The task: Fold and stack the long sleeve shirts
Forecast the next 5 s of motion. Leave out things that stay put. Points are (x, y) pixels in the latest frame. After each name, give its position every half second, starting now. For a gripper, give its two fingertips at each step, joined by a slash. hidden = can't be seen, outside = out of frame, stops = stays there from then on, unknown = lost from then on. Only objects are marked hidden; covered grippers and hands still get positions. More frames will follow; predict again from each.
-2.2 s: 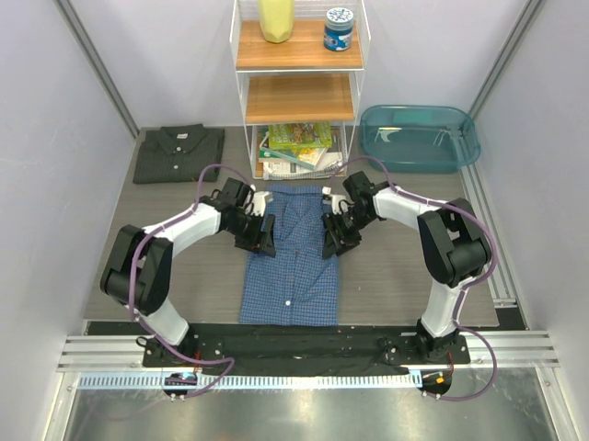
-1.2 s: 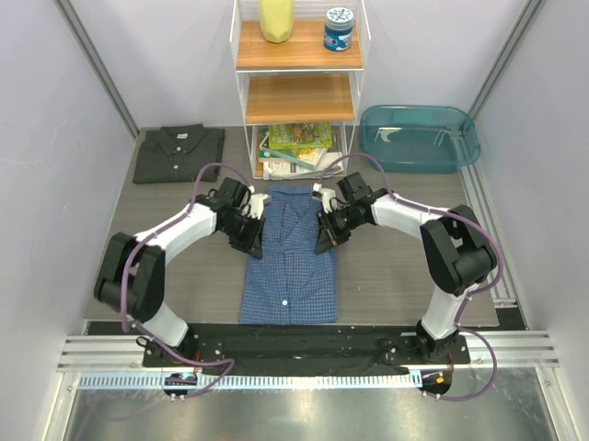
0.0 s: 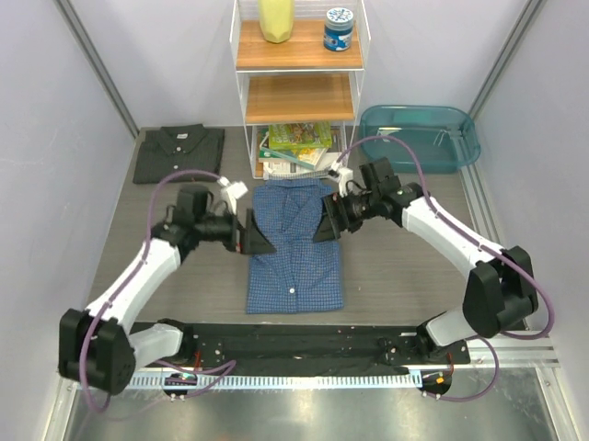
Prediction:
robot's left gripper: (260, 245)/(275, 249) (268, 269)/(279, 263) (245, 255)/(255, 252) (249, 261)/(264, 258) (253, 256)/(268, 254) (254, 257)/(269, 256) (265, 257)/(266, 257) (257, 260)/(257, 260) (261, 258)/(261, 258) (263, 252)/(269, 253) (243, 234)/(258, 258)
robot's right gripper: (313, 241)/(328, 233) (303, 303)/(313, 304) (330, 256)/(341, 256) (329, 257)/(341, 260) (327, 254)/(333, 257) (325, 253)/(331, 256) (321, 257)/(322, 257) (313, 255)/(313, 255) (323, 262)/(323, 262) (328, 263)/(330, 263) (330, 238)/(338, 236)

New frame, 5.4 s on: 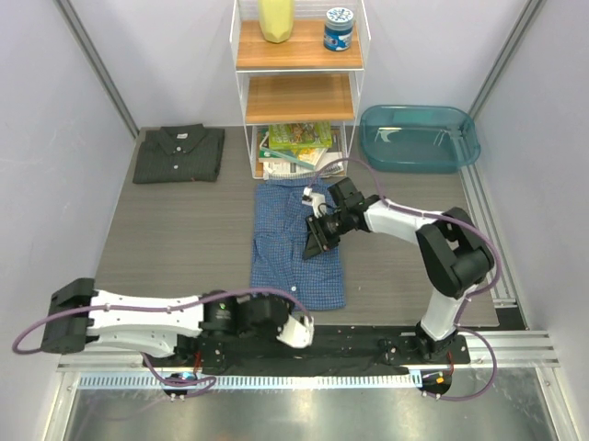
blue checked shirt: (297, 245) (297, 245) (297, 245) (298, 253) (300, 278) (294, 271) (294, 267) (291, 278) (289, 288) stops
robot's left gripper: (275, 297)/(272, 318) (287, 301)/(284, 315) (285, 303)/(285, 303) (291, 310)/(291, 310) (290, 314)/(290, 314) (282, 258)/(282, 258) (277, 231)/(277, 244) (264, 253)/(266, 265) (275, 262)/(277, 276) (282, 257)/(285, 274) (285, 270)/(285, 271)
robot's right gripper: (304, 257)/(307, 255) (301, 259)/(304, 258) (300, 260)/(303, 259) (301, 266)/(304, 264) (294, 233)/(297, 230) (298, 233)/(301, 231) (299, 225)/(302, 223) (301, 247)/(304, 245) (297, 244)/(300, 242) (291, 249)/(293, 248) (291, 253)/(293, 252)

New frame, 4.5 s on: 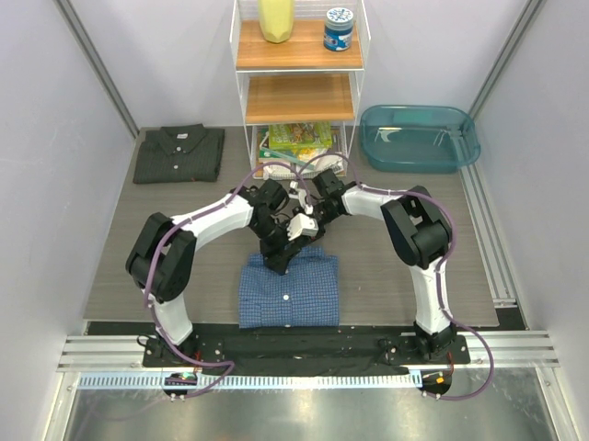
robot's left gripper: (283, 258)/(285, 274) (286, 269)/(286, 270) (285, 252)/(285, 253) (277, 246)/(278, 259) (276, 243)/(278, 256) (285, 252)/(285, 255) (291, 248)/(291, 249) (287, 244)/(287, 249) (252, 220)/(260, 233) (254, 236)/(264, 243) (256, 245)/(260, 248)
robot's right gripper: (291, 250)/(293, 250) (291, 253)/(293, 252) (291, 252)/(293, 252) (291, 251)/(293, 251) (291, 251)/(293, 251) (291, 251)/(292, 250) (291, 251)/(293, 250) (292, 247)/(295, 246) (313, 220)/(324, 217) (320, 248)/(332, 242) (328, 250)/(328, 250)

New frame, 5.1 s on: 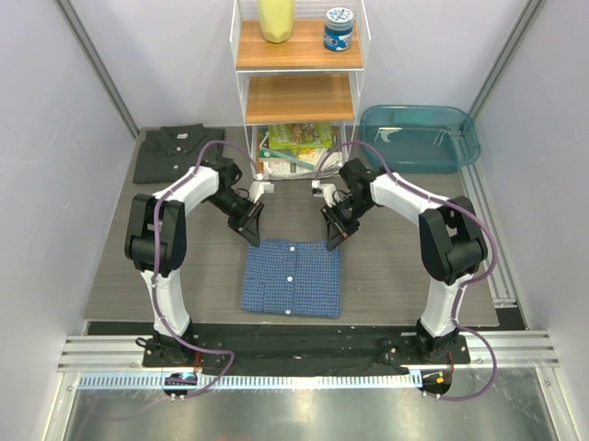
blue checked shirt: (291, 278) (294, 270) (300, 261) (305, 261) (304, 255) (301, 251) (302, 247) (303, 239) stops
robot's left gripper: (258, 244)/(260, 245) (260, 235)/(260, 235) (262, 231)/(262, 231) (271, 229)/(271, 229) (269, 226)/(269, 226) (260, 222)/(260, 222) (260, 221)/(261, 221) (238, 201)/(258, 209) (264, 218)/(280, 230) (295, 264)/(309, 260) (286, 272)/(298, 261)
robot's right gripper: (329, 248)/(330, 248) (334, 243)/(334, 243) (335, 231)/(335, 231) (346, 235)/(347, 234) (342, 228)/(342, 228) (334, 220)/(335, 219) (334, 220)/(334, 220) (333, 199)/(357, 192) (318, 214)/(334, 212) (300, 249)/(311, 260) (307, 256)/(318, 270)

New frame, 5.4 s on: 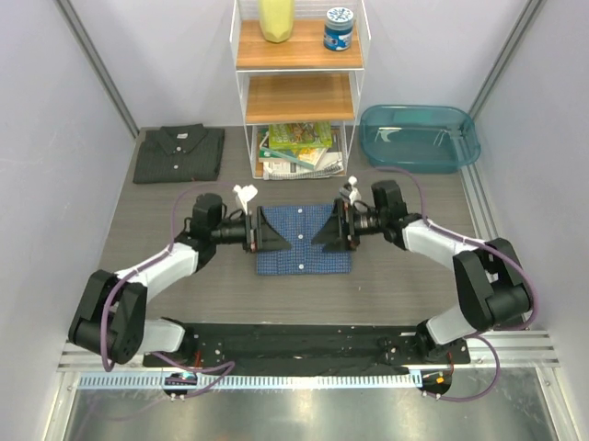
blue checked shirt: (304, 240) (305, 244) (308, 255) (294, 262) (286, 266) (291, 262) (297, 256) (298, 256) (298, 256) (289, 254) (219, 228)
robot's left gripper: (280, 248)/(290, 245) (284, 242)/(297, 230) (281, 258)/(293, 250) (233, 234)/(251, 224) (229, 261)/(245, 248) (237, 259)/(249, 250) (253, 256)/(262, 246) (258, 254)/(265, 244) (265, 253)/(272, 243) (273, 248)/(273, 247) (202, 222)/(203, 222)
robot's right gripper: (312, 243)/(323, 251) (306, 229)/(316, 240) (310, 230)/(321, 228) (288, 236)/(295, 233) (285, 241)/(290, 227) (309, 267)/(315, 259) (301, 239)/(308, 232) (281, 241)/(289, 236) (281, 241)/(289, 236) (281, 241)/(289, 235) (309, 220)/(325, 215)

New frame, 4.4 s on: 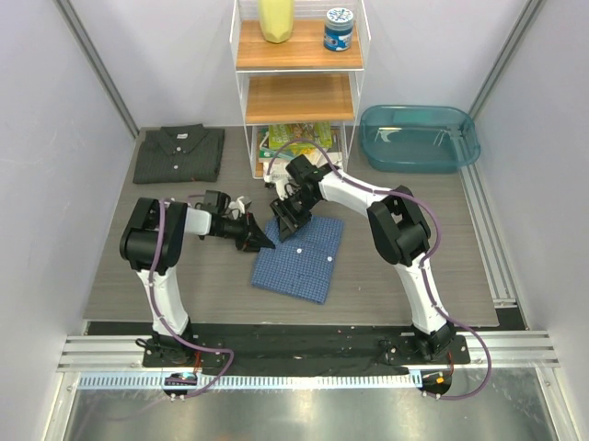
blue checked shirt: (297, 256) (227, 231) (191, 225) (226, 234) (247, 236) (250, 241) (262, 257) (264, 261) (278, 267) (283, 268) (283, 268)
robot's left gripper: (273, 248)/(274, 247) (218, 231)/(219, 230) (172, 194)/(173, 195) (237, 244)/(239, 245) (282, 225)/(295, 233) (227, 263)/(228, 266) (306, 266)/(311, 276) (227, 236)/(233, 241) (255, 290)/(257, 295) (228, 247)/(238, 254) (229, 256)/(239, 260)
robot's right gripper: (281, 241)/(288, 236) (302, 225)/(317, 220) (318, 228)/(334, 223) (325, 237)/(341, 234) (329, 235)/(345, 234) (332, 230)/(345, 234) (332, 227)/(344, 230) (306, 241)/(318, 241) (328, 244)/(340, 244) (325, 231)/(334, 229) (311, 239)/(320, 235)

